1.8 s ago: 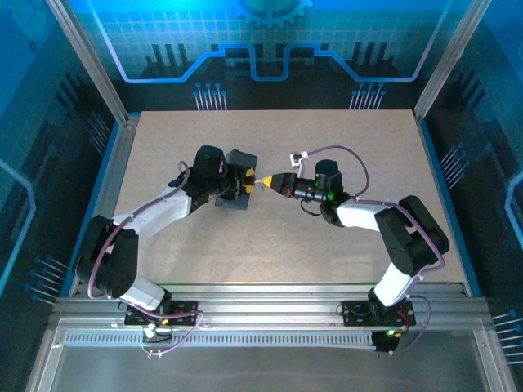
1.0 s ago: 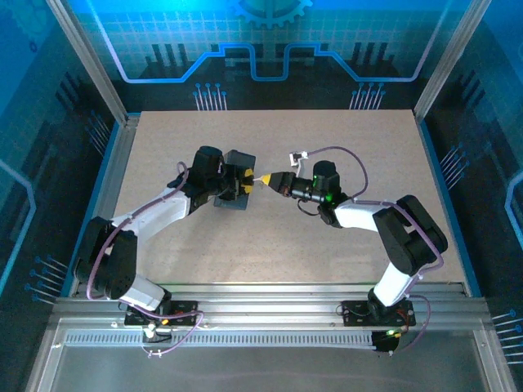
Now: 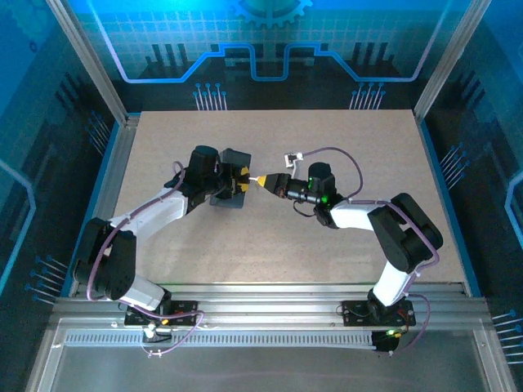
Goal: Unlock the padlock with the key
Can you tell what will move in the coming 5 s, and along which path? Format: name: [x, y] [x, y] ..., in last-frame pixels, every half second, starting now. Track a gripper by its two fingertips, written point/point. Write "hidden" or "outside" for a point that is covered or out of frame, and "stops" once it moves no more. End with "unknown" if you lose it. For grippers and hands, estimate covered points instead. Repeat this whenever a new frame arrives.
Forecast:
small black padlock: [243, 179] [241, 180] [239, 181] [237, 182] [237, 182] [236, 182] [235, 181] stops
robot's left gripper: [248, 182]/[248, 173] [242, 183]/[243, 175] [241, 184]/[242, 176] [241, 184]/[242, 176] [241, 184]/[242, 176] [240, 184]/[241, 176] [239, 184]/[240, 176] stops
robot's right gripper: [259, 180]/[259, 180] [253, 189]/[253, 189] [257, 189]/[257, 189] [256, 185]/[256, 185] [255, 184]/[255, 184] [253, 182]/[253, 182] [251, 180]/[251, 180] [249, 183]/[249, 183] [255, 185]/[255, 185] [253, 182]/[253, 182] [248, 180]/[248, 180]

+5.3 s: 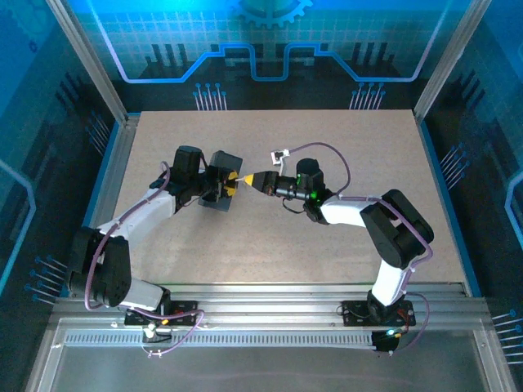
robot's right gripper: [247, 179]/[247, 179] [249, 181]/[249, 181] [248, 183]/[248, 183] [247, 181]/[247, 181] [244, 181]/[244, 181] [243, 182]/[243, 182] [242, 186]/[242, 186] [242, 193]/[242, 193] [245, 190]/[245, 190] stops

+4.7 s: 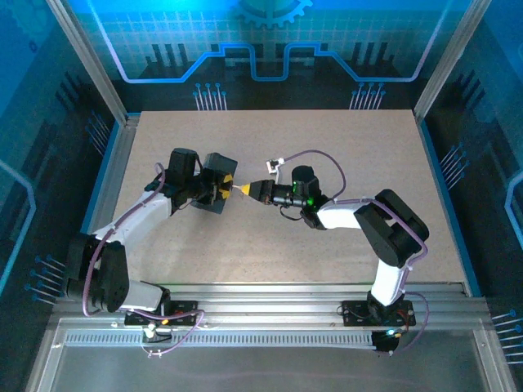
robot's right gripper: [244, 189]/[244, 189] [242, 187]/[242, 187] [242, 189]/[242, 189] [241, 189]/[241, 189] [240, 189]/[240, 189] [238, 193]/[238, 193] [240, 200]/[240, 200] [242, 206]/[242, 206] [238, 197]/[238, 197] stops

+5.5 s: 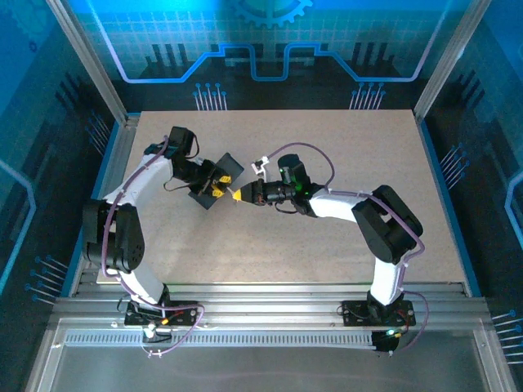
dark tin box with painted lid: [216, 180] [215, 180] [215, 180] [214, 180] [214, 181] [212, 181] [210, 180] [207, 178] [203, 176] [207, 185] [207, 189]
small black padlock: [221, 186] [221, 187] [221, 187] [221, 187] [221, 187] [220, 188] [217, 188] [215, 186] [211, 184] [214, 192] [214, 194]
silver keys on a ring: [233, 194] [232, 196] [232, 197] [232, 196] [232, 196] [231, 197] [229, 197] [226, 195] [222, 192] [226, 201] [225, 203]
robot's left gripper: [225, 190]/[229, 183] [224, 191]/[229, 184] [224, 192]/[229, 185] [223, 191]/[229, 184] [223, 192]/[228, 185] [222, 193]/[227, 186] [220, 193]/[225, 186] [217, 191]/[222, 184] [213, 187]/[218, 180] [216, 195]/[221, 188] [215, 199]/[219, 191]
robot's right gripper: [236, 196]/[236, 196] [235, 198]/[235, 198] [235, 200]/[235, 200] [235, 198]/[235, 198] [234, 198]/[234, 198] [232, 198]/[232, 198] [229, 199]/[229, 199] [224, 195]/[224, 195] [218, 191]/[218, 191] [219, 189]/[225, 188] [231, 197]/[238, 194]

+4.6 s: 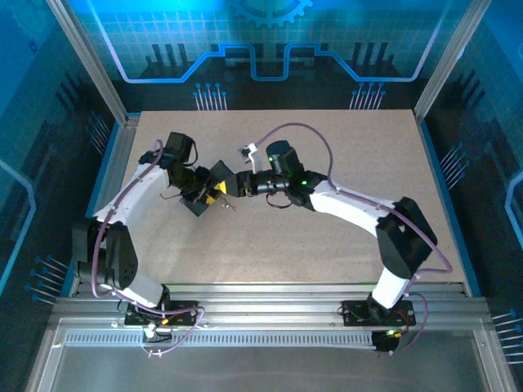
robot's right gripper: [222, 187]/[229, 185] [229, 202]/[235, 200] [223, 202]/[225, 202] [221, 204]/[224, 204] [220, 203]/[220, 203] [221, 202]/[221, 202] [217, 198]/[217, 198] [231, 203]/[237, 199] [224, 209]/[225, 199] [218, 203]/[218, 193] [219, 204]/[219, 197]

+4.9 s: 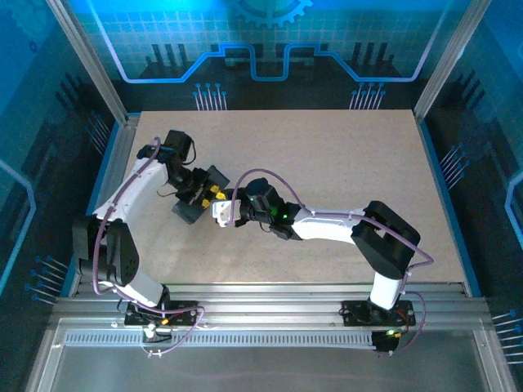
dark tin box with painted lid: [201, 194] [202, 193] [199, 194] [201, 194] [206, 199] [209, 203] [209, 202] [208, 201] [208, 199] [210, 195] [211, 193]
small black padlock: [210, 196] [209, 195] [208, 194] [212, 188] [221, 204] [226, 216] [226, 215] [227, 213] [230, 210] [234, 204] [237, 200]
silver keys on a ring: [218, 203] [218, 202] [218, 198] [226, 191] [235, 211] [239, 227] [239, 226] [239, 225] [241, 221] [243, 214] [244, 210]
robot's left gripper: [211, 201]/[215, 194] [211, 201]/[216, 193] [209, 200]/[214, 192] [207, 198]/[215, 185] [195, 189]/[204, 173] [193, 196]/[204, 182] [186, 206]/[200, 195] [186, 207]/[200, 196] [179, 208]/[194, 198] [185, 196]/[200, 188] [194, 200]/[208, 192]
robot's right gripper: [219, 205]/[219, 197] [218, 200]/[218, 196] [216, 199]/[216, 198] [219, 194]/[219, 194] [235, 187]/[237, 187] [243, 204]/[252, 197] [235, 227]/[242, 217] [235, 221]/[236, 219] [239, 215]/[240, 213] [243, 206]/[245, 204] [241, 201]/[244, 200]

